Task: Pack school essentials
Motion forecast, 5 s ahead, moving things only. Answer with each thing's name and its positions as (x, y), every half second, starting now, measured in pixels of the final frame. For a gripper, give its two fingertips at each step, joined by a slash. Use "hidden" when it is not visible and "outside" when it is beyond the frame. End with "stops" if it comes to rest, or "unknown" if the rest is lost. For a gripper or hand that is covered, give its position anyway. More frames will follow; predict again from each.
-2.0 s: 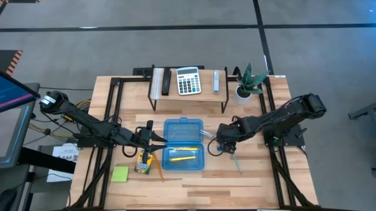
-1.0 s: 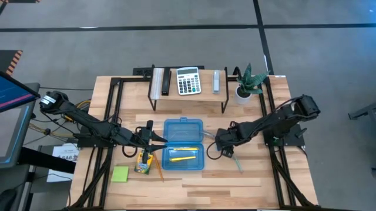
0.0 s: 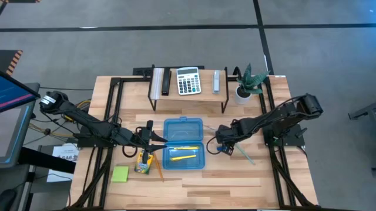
scissors with dark red handles: (222, 133) (214, 138) (205, 144) (197, 150) (190, 156) (187, 158) stops
robot's right gripper: (227, 141)/(228, 138) (215, 143)/(216, 140) (201, 148)/(201, 144) (192, 156)/(192, 153) (194, 160)/(194, 155) (202, 155)/(202, 146) (229, 144)/(231, 137) (228, 143)/(231, 136) (229, 140)/(232, 134) (232, 140)/(235, 134) (233, 140)/(235, 136)

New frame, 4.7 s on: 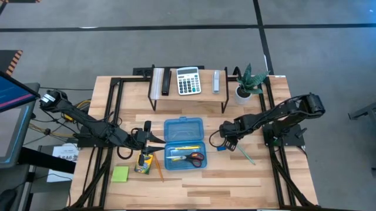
teal pencil: (243, 152) (246, 148) (245, 148) (243, 150) (243, 151) (243, 151) (245, 152) (243, 148) (240, 144) (239, 141) hidden
robot's right gripper: (232, 140)/(235, 135) (234, 139)/(235, 138) (232, 138)/(232, 138) (227, 138)/(228, 138) (228, 147)/(229, 143) (229, 146)/(231, 141) (229, 145)/(230, 141) (229, 141)/(229, 141) (229, 140)/(229, 140) (225, 138)/(225, 138) (225, 146)/(225, 142)

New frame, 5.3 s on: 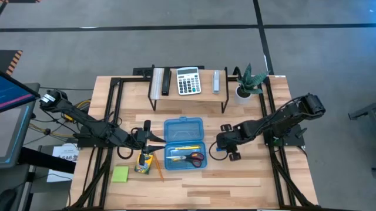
robot's right gripper: (224, 149)/(222, 143) (224, 148)/(223, 143) (223, 147)/(222, 142) (222, 147)/(221, 143) (222, 143)/(222, 142) (219, 140)/(219, 140) (220, 140)/(219, 139) (227, 142)/(227, 141) (241, 144)/(241, 141) (247, 151)/(248, 144) (248, 150)/(248, 148)

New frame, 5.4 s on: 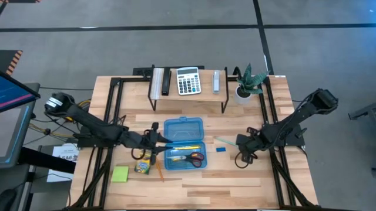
teal pencil: (231, 143) (223, 139) (219, 137) (219, 137) (218, 137) (217, 136) (220, 141) (228, 131) (230, 127) stops
robot's left gripper: (174, 143)/(173, 147) (180, 143)/(180, 147) stops
robot's right gripper: (241, 147)/(241, 147) (234, 144)/(234, 144) (233, 143)/(233, 143) (230, 147)/(230, 146) (228, 154)/(230, 149) (227, 151)/(229, 148) (230, 148)/(230, 147) (238, 140)/(238, 140) (235, 130)/(236, 129) (223, 122)/(225, 120) (225, 118)/(226, 116)

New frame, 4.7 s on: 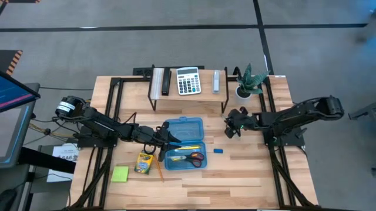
teal pencil: (230, 127) (230, 127) (230, 127) (230, 128) (226, 134) (223, 140) (220, 147) (223, 143) (224, 140) stops
robot's right gripper: (224, 121)/(225, 119) (225, 116)/(228, 113) (221, 118)/(225, 114) (220, 119)/(222, 117) (220, 122)/(220, 122) (218, 126)/(218, 126) (216, 126)/(216, 126) (212, 132)/(213, 130) (207, 138)/(208, 133) (204, 141)/(206, 134) (206, 136)/(208, 129)

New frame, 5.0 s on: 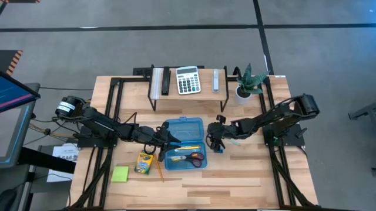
teal pencil: (225, 138) (225, 138) (226, 138) (226, 138) (226, 138) (226, 138) (226, 137) (226, 135) (226, 137) (224, 142) (224, 147)
robot's right gripper: (206, 136)/(208, 129) (211, 133)/(213, 127) (212, 132)/(213, 130) (215, 133)/(217, 128) (215, 133)/(216, 129) (213, 133)/(215, 129) (213, 131)/(215, 128) (214, 129)/(214, 129) (213, 128)/(213, 128) (213, 130)/(213, 129) (214, 138)/(214, 135)

